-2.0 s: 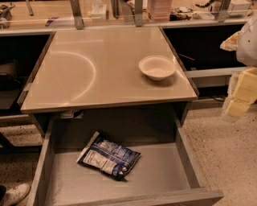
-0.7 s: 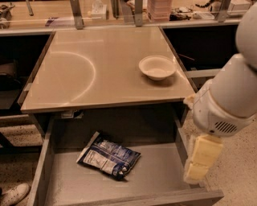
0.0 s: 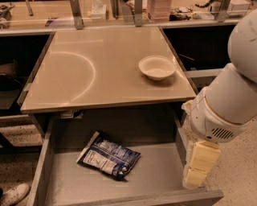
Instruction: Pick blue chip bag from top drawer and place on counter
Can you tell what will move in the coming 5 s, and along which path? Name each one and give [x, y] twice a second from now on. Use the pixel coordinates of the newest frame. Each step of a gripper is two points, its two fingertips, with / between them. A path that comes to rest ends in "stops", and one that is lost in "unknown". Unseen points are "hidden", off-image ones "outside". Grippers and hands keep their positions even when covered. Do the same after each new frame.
gripper with yellow fingers: [189, 186]/[183, 106] [156, 195]/[158, 120] [135, 195]/[144, 127] [120, 191]/[134, 130] [106, 184]/[125, 135] [104, 184]/[124, 136] [97, 183]/[118, 137] [96, 181]/[119, 138] [96, 182]/[120, 140] [97, 181]/[119, 143] [98, 178]/[116, 148]

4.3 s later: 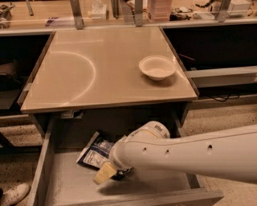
blue chip bag: [109, 156] [107, 157] [105, 158] [103, 158] [106, 154] [110, 147] [116, 137] [119, 122] [113, 107] [102, 94] [91, 81]
gripper with yellow fingers: [96, 183]/[120, 142] [97, 179]/[117, 146] [98, 175]/[114, 151] [99, 172]/[111, 156] [102, 164]/[110, 154] [106, 154]/[112, 147] [113, 144]/[118, 137] [117, 128]/[121, 121] [111, 114]/[116, 106] [101, 100]/[105, 92] [90, 86]/[95, 78]

